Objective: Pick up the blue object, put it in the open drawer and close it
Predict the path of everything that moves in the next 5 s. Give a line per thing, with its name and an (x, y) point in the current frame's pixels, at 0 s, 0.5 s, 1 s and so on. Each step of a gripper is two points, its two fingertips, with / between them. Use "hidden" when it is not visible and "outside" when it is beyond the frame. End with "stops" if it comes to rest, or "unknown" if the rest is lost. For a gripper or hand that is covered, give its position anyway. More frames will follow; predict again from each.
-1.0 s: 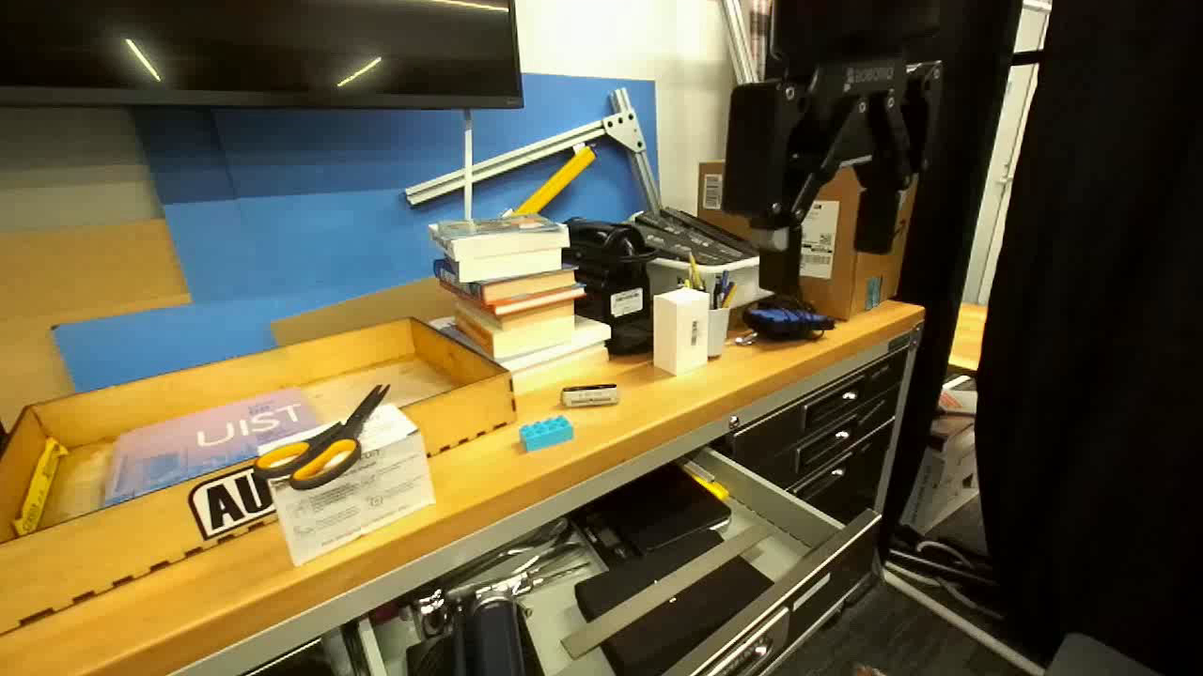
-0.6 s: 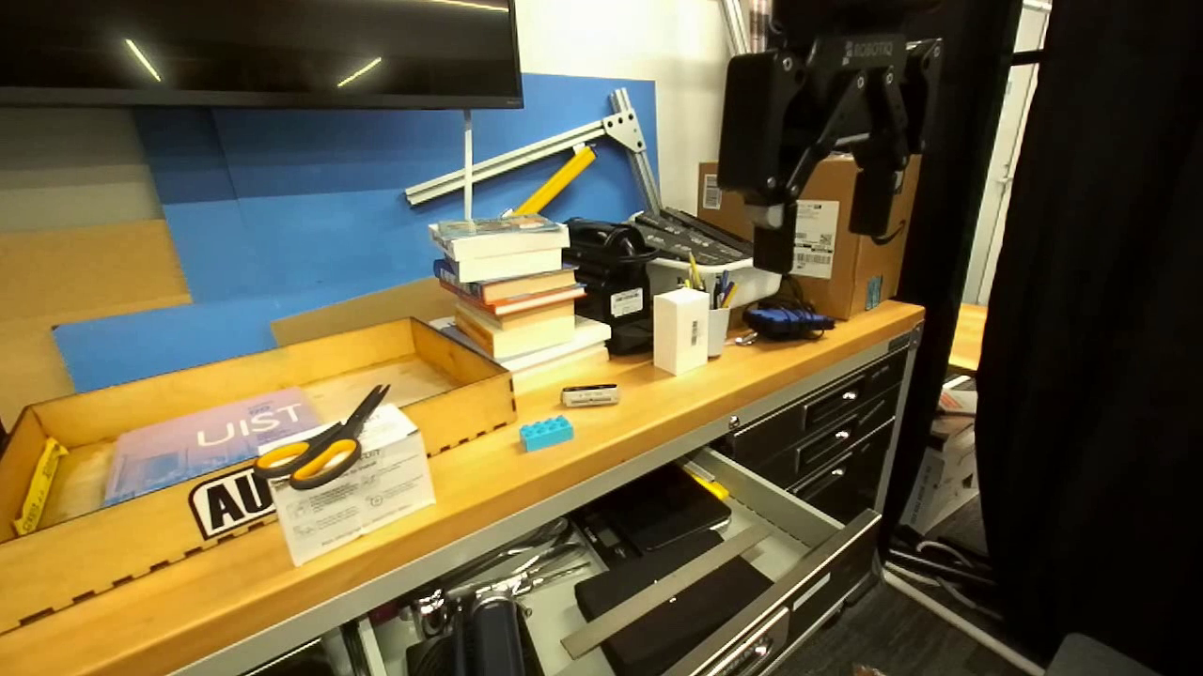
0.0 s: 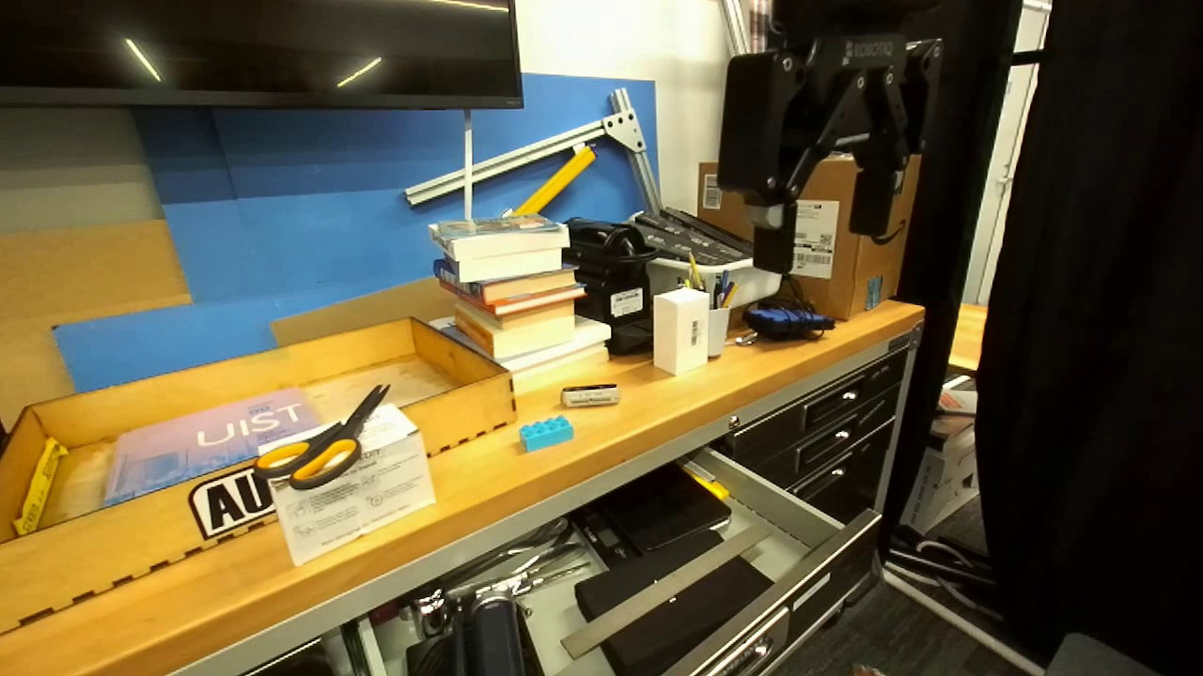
blue toy brick: (547, 434) (547, 434) (547, 434) (547, 434) (547, 434) (547, 434) (555, 427) (574, 438) (626, 474) (674, 536) (694, 588)
gripper: (864, 235)/(775, 270) (775, 245)/(687, 280) (626, 305)/(549, 340) (600, 354)/(531, 383) (599, 399)/(533, 423) (583, 426)/(518, 445) (583, 428)/(535, 442) (592, 435)/(545, 450) (664, 466)/(613, 490) (709, 535)/(654, 558) (734, 537)/(658, 567)

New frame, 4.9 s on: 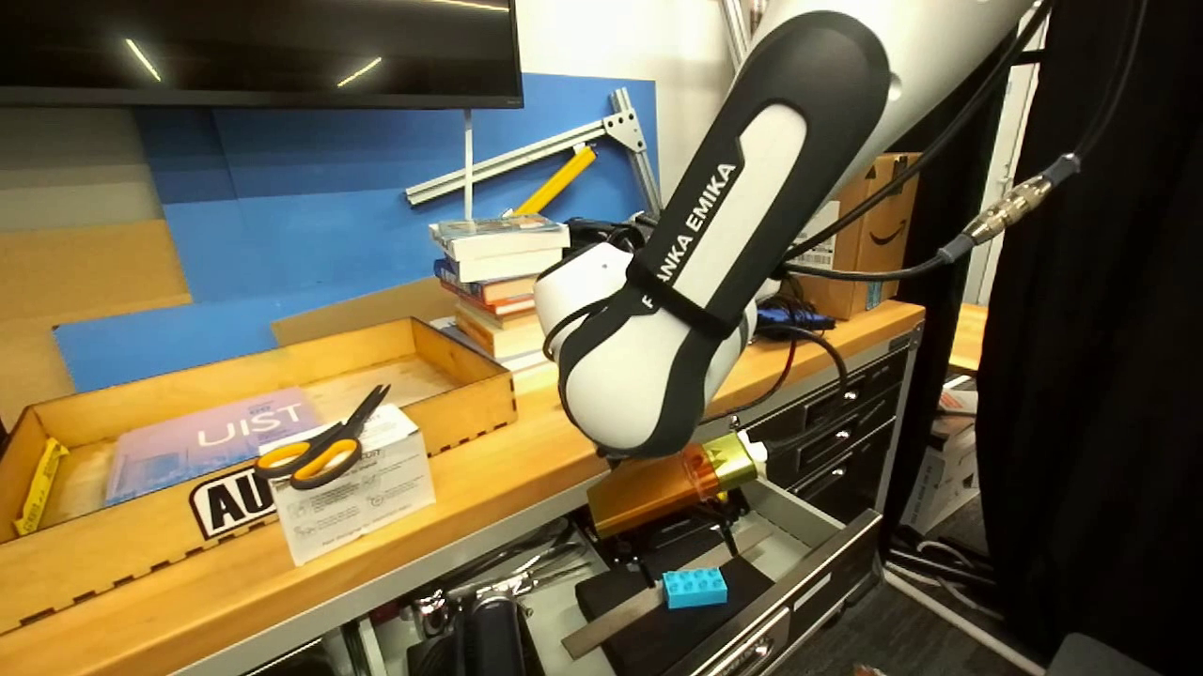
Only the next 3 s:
blue toy brick: (694, 588) (694, 588) (693, 588) (685, 582) (652, 554) hidden hidden
black-fronted metal drawer: (622, 593) (622, 593) (622, 593) (614, 590) (581, 575) (551, 559) (524, 543)
gripper: (730, 552)/(656, 581) (814, 534)/(732, 573) (889, 596)/(805, 645) (858, 616)/(778, 662) (795, 584)/(717, 616) (739, 546)/(667, 572) (678, 505)/(613, 525)

